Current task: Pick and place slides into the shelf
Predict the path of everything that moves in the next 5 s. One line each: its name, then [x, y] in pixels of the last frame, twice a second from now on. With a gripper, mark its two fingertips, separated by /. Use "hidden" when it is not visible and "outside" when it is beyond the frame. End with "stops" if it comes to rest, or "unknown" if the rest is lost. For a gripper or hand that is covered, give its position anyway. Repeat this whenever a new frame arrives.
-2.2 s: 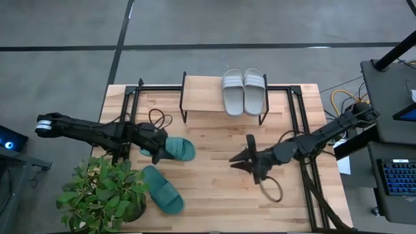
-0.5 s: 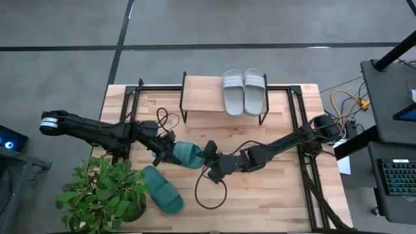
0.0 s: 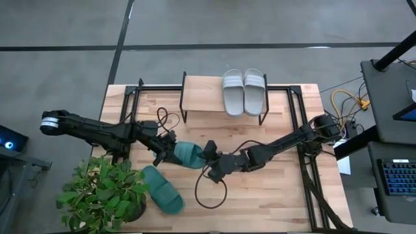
teal slide sandal: [181, 153] [181, 153] [184, 151] [190, 151] [198, 147] [202, 130] [205, 107] [208, 91] [209, 90] [208, 92] [207, 95]
robot's left gripper: [183, 162]/[183, 162] [183, 161]/[183, 161] [185, 158]/[182, 164] [184, 157]/[180, 164] [182, 134]/[181, 143] [172, 117]/[174, 125] [169, 111]/[171, 120] stops
robot's right gripper: [200, 160]/[197, 155] [199, 158]/[199, 157] [200, 158]/[200, 157] [207, 161]/[207, 160] [215, 157]/[214, 156] [217, 147]/[217, 146] [215, 125]/[215, 124] [212, 107]/[213, 106] [211, 107]/[212, 107] [212, 109]/[213, 108] [209, 112]/[210, 112]

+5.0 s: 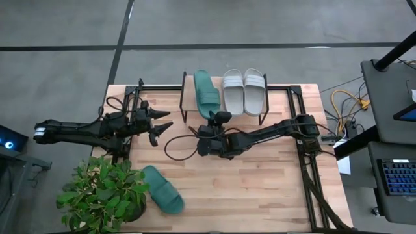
robot's right gripper: [209, 112]/[210, 112] [212, 114]/[213, 113] [213, 112]/[214, 111] [213, 111]/[214, 110] [210, 114]/[211, 111] [211, 118]/[213, 114] [211, 121]/[212, 116] [212, 122]/[213, 116] [212, 123]/[214, 116] stops

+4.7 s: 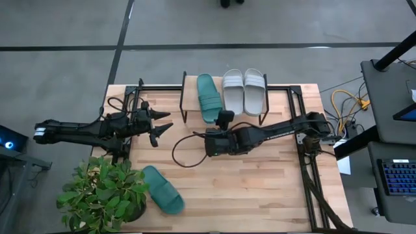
robot's right gripper: [212, 127]/[214, 119] [213, 126]/[215, 118] [214, 123]/[215, 116] [211, 116]/[211, 108] [210, 110]/[209, 104] [212, 104]/[211, 100] [213, 101]/[213, 100] [214, 102]/[214, 102] stops

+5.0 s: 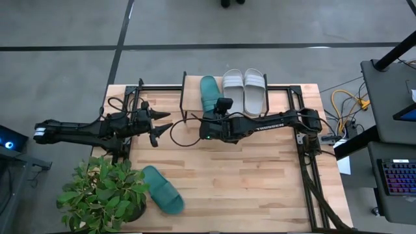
robot's right gripper: [214, 105]/[215, 104] [213, 107]/[214, 103] [212, 108]/[214, 104] [213, 111]/[214, 106] [201, 111]/[202, 105] [213, 102]/[212, 95] [220, 99]/[218, 92] [219, 98]/[217, 93] stops

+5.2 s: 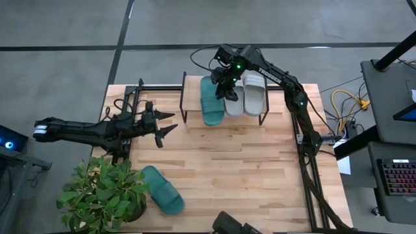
robot's left gripper: [173, 113]/[176, 122] [173, 114]/[176, 123] [173, 114]/[176, 123] [173, 114]/[176, 123] [173, 114]/[176, 123] [173, 114]/[176, 123] [173, 114]/[176, 123] [173, 114]/[176, 123] [175, 135]/[175, 143] [169, 155]/[168, 159] [163, 167]/[165, 170]
robot's right gripper: [217, 99]/[216, 96] [216, 97]/[216, 97] [216, 97]/[216, 97] [217, 98]/[217, 98] [219, 99]/[219, 99] [220, 99]/[219, 97] [217, 94]/[216, 88] [221, 99]/[219, 92] [228, 106]/[227, 98] [227, 111]/[227, 104] [227, 121]/[226, 114]

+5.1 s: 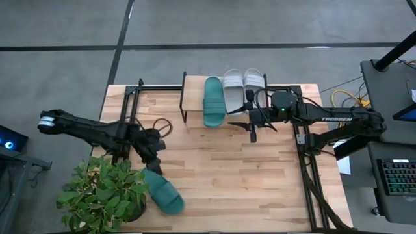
teal slide sandal: [162, 190] [162, 190] [162, 191] [162, 192] [161, 192] [173, 178] [175, 175] [176, 175] [177, 175] [180, 175] [183, 175]
robot's left gripper: [162, 170]/[164, 174] [163, 180]/[165, 184] [166, 188]/[168, 193] [166, 193]/[166, 194] [163, 193]/[163, 193] [170, 177]/[169, 177] [171, 175]/[171, 175] [171, 175]/[171, 175] [172, 175]/[172, 175] [175, 175]/[175, 175] [180, 175]/[180, 175]
robot's right gripper: [227, 122]/[226, 114] [227, 122]/[226, 114] [227, 122]/[226, 114] [227, 122]/[226, 114] [227, 129]/[225, 121] [222, 152]/[220, 147] [210, 173]/[206, 170] [202, 185]/[196, 183] [200, 187]/[194, 186] [199, 190]/[194, 189] [197, 189]/[193, 188]

